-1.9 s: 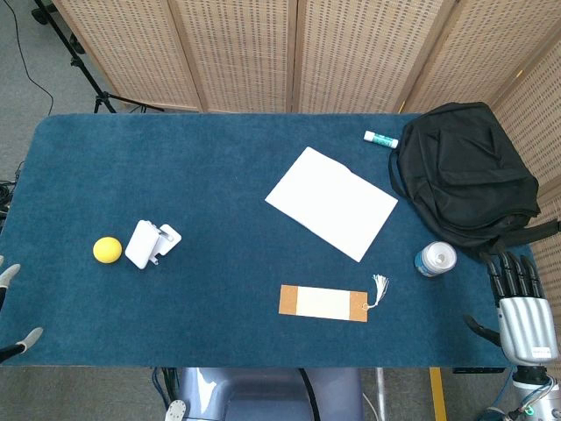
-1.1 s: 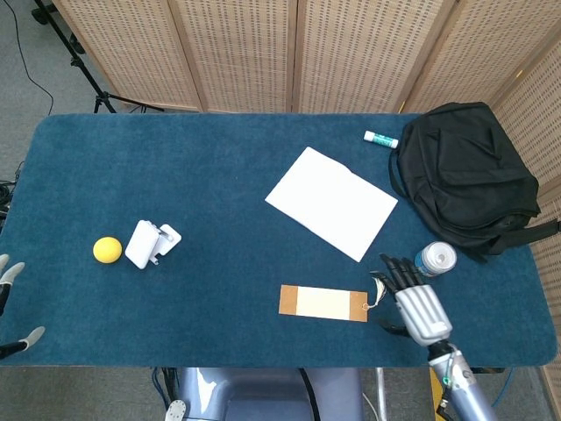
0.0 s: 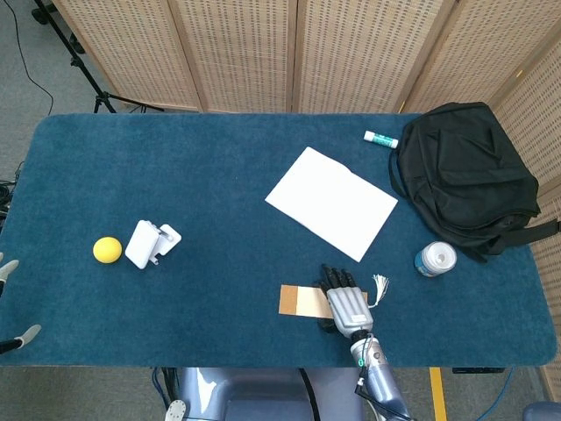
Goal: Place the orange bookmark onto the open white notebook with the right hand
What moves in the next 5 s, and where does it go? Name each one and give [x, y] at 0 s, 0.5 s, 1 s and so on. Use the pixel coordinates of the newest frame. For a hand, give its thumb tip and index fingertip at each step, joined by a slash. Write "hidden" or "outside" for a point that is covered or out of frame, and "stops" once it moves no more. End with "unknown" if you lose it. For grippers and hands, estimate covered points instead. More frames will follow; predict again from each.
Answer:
orange and white tasseled bookmark: [323, 303] [325, 301] [325, 300] [327, 289] [334, 245] [366, 178] [378, 162] [361, 186] [351, 199] [351, 203] [348, 206]
left robot hand: [39, 326]/[18, 261] [39, 325]/[18, 261] [41, 326]/[19, 261] [42, 326]/[21, 261] [44, 326]/[23, 261] [49, 324]/[32, 260] [58, 318]/[42, 256] [61, 317]/[47, 256] stops
right robot hand: [321, 320]/[318, 282] [323, 318]/[321, 280] [322, 316]/[319, 281] [327, 306]/[321, 272] [338, 263]/[323, 229] [364, 193]/[352, 164] [373, 179]/[361, 151] [359, 196]/[341, 179] [350, 208]/[332, 194] [349, 213]/[331, 201] [346, 216]/[328, 206]

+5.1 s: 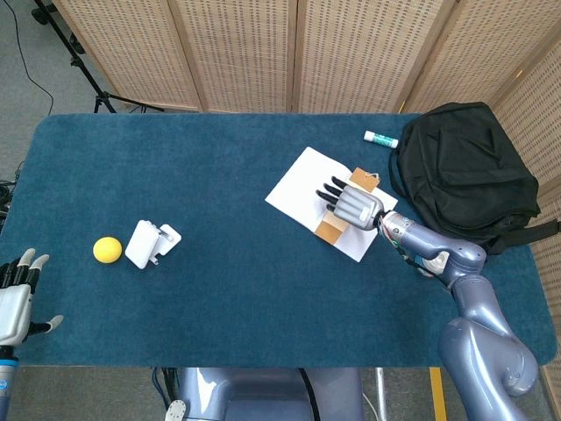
left robot hand: [62, 317]/[48, 255] [62, 318]/[48, 257] [63, 319]/[49, 258] [63, 325]/[51, 262] stops
right robot hand: [345, 217]/[327, 206] [348, 205]/[329, 190] [359, 198]/[333, 173] [360, 233]/[335, 201] [362, 241]/[341, 210] [360, 244]/[342, 213] [357, 246]/[339, 217] [352, 246]/[334, 218] stops

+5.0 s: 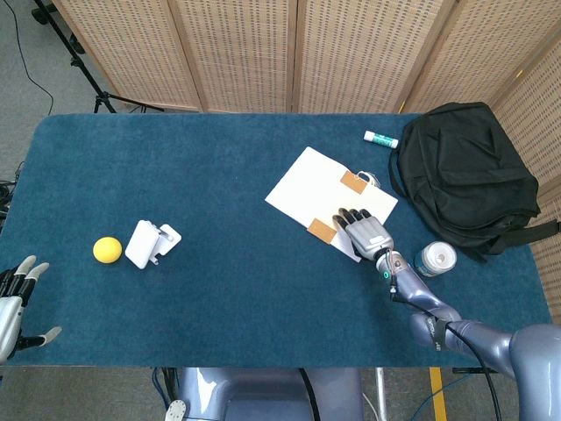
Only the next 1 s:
right robot hand: [352, 246]/[334, 217] [355, 243]/[336, 214] [348, 239]/[324, 205]

